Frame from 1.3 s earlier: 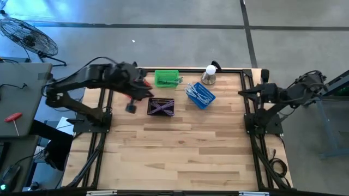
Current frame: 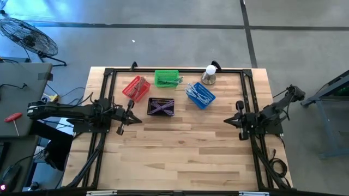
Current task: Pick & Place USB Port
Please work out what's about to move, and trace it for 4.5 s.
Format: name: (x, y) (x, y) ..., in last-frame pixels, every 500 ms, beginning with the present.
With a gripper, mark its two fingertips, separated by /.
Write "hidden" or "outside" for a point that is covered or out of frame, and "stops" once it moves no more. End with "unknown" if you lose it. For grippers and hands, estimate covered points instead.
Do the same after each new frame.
robot's left gripper: (142, 122)/(142, 122) (141, 127)/(141, 127) (136, 129)/(136, 129) (131, 130)/(131, 130) stops
robot's right gripper: (224, 121)/(224, 121) (221, 123)/(221, 123) (219, 116)/(219, 116) stops

